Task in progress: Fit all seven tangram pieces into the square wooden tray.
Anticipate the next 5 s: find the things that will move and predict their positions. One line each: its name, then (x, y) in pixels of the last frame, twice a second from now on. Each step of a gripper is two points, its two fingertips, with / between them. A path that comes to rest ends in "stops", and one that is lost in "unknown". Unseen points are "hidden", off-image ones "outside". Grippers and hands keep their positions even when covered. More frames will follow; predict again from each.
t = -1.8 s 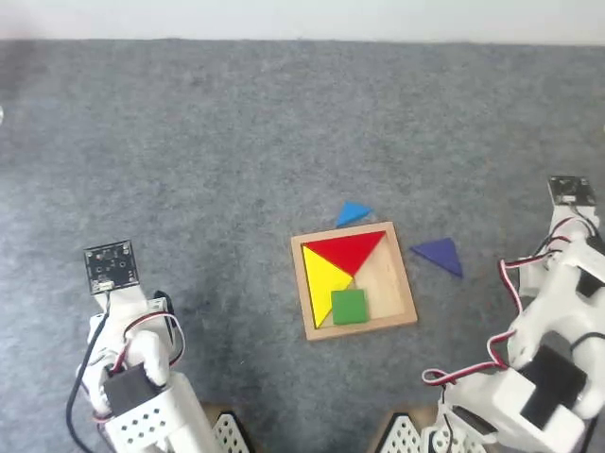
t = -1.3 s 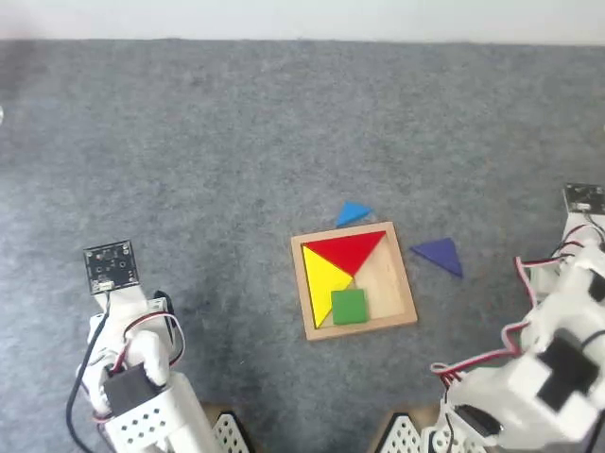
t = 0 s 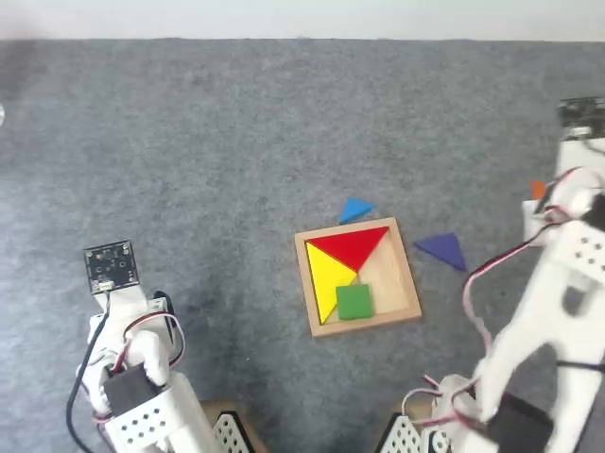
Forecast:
orange parallelogram: (545, 200) (502, 268) (476, 310) hidden hidden hidden hidden (463, 315) hidden hidden hidden
right gripper: (535, 210)/(556, 210) (508, 232)/(525, 230) (472, 265)/(490, 260) (444, 299)/(472, 293) (449, 309)/(482, 298) (453, 315)/(482, 298) (456, 321)/(482, 298) (457, 325)/(481, 299) (455, 327)/(478, 302) (452, 330)/(476, 306) (450, 327)/(470, 307)

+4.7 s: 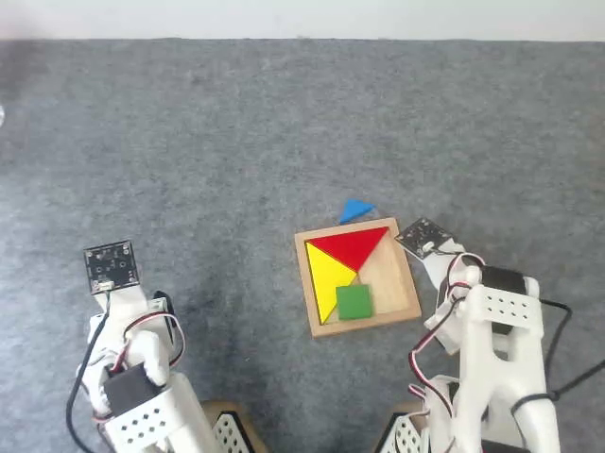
green square: (354, 302) (354, 302) (354, 302) (354, 302) (354, 302) (354, 302) (354, 302) (354, 302) (351, 305) (336, 320) (330, 327)
orange parallelogram: hidden hidden (448, 322) (409, 280) (401, 273) (392, 267) (384, 261) (383, 261) hidden hidden hidden
right gripper: (451, 330)/(475, 307) (449, 324)/(467, 307) (436, 305)/(456, 296) (400, 263)/(422, 260) (397, 256)/(418, 253) (395, 248)/(415, 247) (391, 246)/(410, 245) (384, 267)/(397, 263) (366, 290)/(378, 285) (350, 305)/(360, 298) (358, 302)/(368, 296)

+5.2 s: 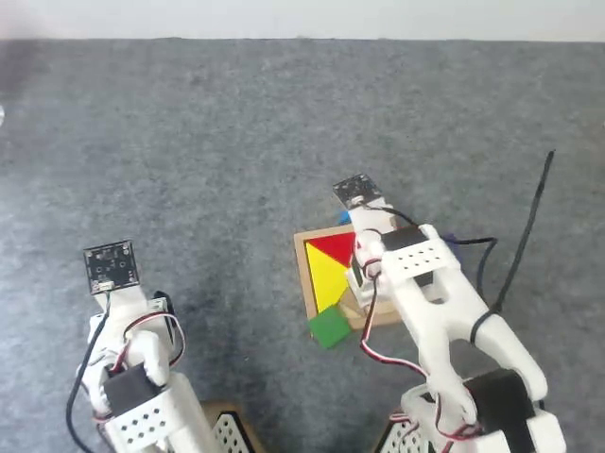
square wooden tray: (357, 277) (357, 277) (356, 276) (373, 262) (388, 257) (393, 257) (396, 254) (401, 251) stops
large red triangle: (351, 246) (351, 246) (349, 245) (364, 233) (378, 228) (383, 227) (384, 226) (387, 223) stops
large yellow triangle: (327, 278) (327, 278) (325, 277) (340, 264) (355, 260) (361, 260) (366, 259) (373, 259) stops
green square: (330, 327) (330, 327) (330, 327) (346, 313) (362, 309) (368, 310) (377, 308) (392, 306) (406, 310) (411, 318) (412, 319)
purple triangle: (444, 249) (444, 249) (444, 249) hidden hidden hidden hidden hidden hidden hidden (470, 240)
right gripper: (368, 296)/(378, 291) (359, 304)/(370, 298) (363, 285)/(373, 279) (378, 267)/(389, 263) (392, 262)/(403, 258) (396, 271)/(407, 267) (400, 269)/(411, 265) (407, 255)/(418, 251) (414, 250)/(426, 246) (418, 270)/(431, 262) (417, 305)/(427, 285)

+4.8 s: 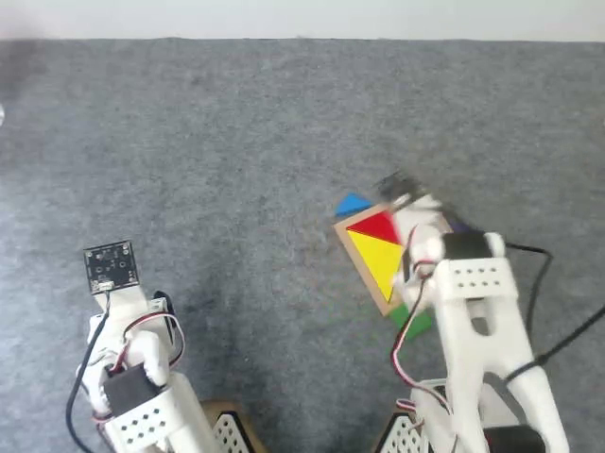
square wooden tray: (405, 249) (405, 249) (405, 249) (405, 249) (405, 249) (405, 249) (405, 249) (405, 249) (405, 249) (389, 253) (388, 253)
large yellow triangle: (378, 259) (378, 259) (378, 259) (378, 259) (378, 259) (378, 259) (378, 257) (378, 257) (378, 257) (359, 257) (358, 257)
green square: (411, 318) (414, 319) (415, 314) (413, 291) (413, 276) (411, 274) (415, 264) (415, 263) (415, 264) (394, 270) (393, 270)
orange parallelogram: hidden hidden (426, 223) (426, 223) (426, 223) (426, 223) hidden (426, 223) (426, 223) (415, 232) (415, 233)
right gripper: (416, 294)/(432, 281) (419, 322)/(418, 292) (419, 331)/(411, 297) (417, 308)/(414, 273) (413, 293)/(421, 259) (413, 294)/(422, 257) (419, 265)/(432, 244) (468, 241)/(487, 231) (463, 227)/(484, 221) (448, 249)/(468, 237) (471, 264)/(495, 259)

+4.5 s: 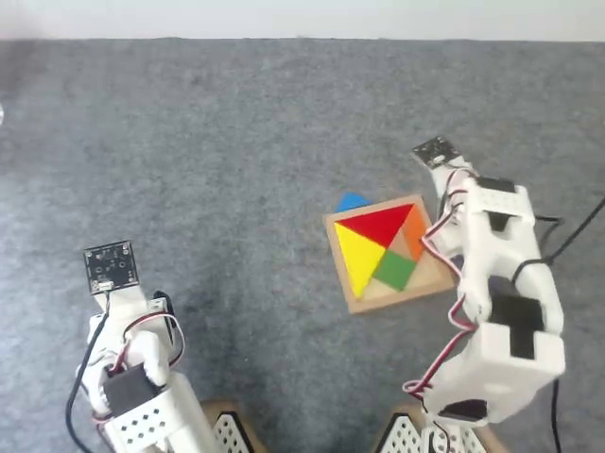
purple triangle: hidden hidden hidden hidden (504, 286) hidden (405, 267) (400, 259) (392, 246) stops
right gripper: (448, 249)/(468, 237) (471, 264)/(495, 259) (494, 278)/(521, 281) (502, 282)/(527, 286) (493, 271)/(516, 272) (436, 263)/(448, 248) (407, 261)/(399, 242) (406, 251)/(389, 234) (403, 239)/(386, 221) (396, 236)/(391, 227) (387, 236)/(397, 237)

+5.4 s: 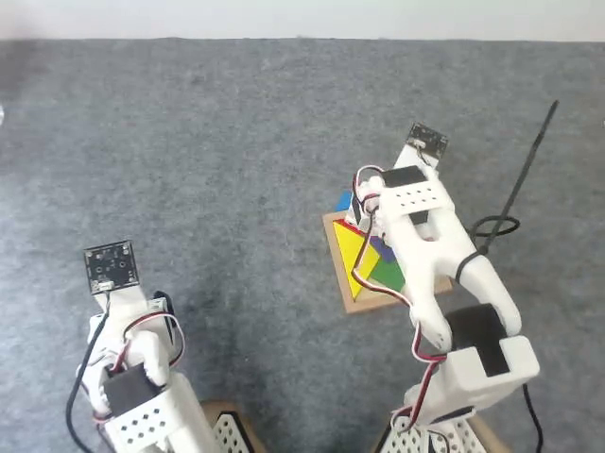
purple triangle: (388, 246) (398, 255) (408, 263) (416, 269) (422, 273) hidden hidden hidden hidden hidden (426, 270)
right gripper: (380, 235)/(403, 244) (387, 246)/(410, 249) (394, 256)/(418, 253) (402, 265)/(424, 254) (408, 273)/(426, 254) (402, 278)/(418, 262) (396, 284)/(409, 269) (398, 287)/(409, 274) (412, 288)/(422, 275) (424, 277)/(434, 266) (424, 265)/(434, 255)

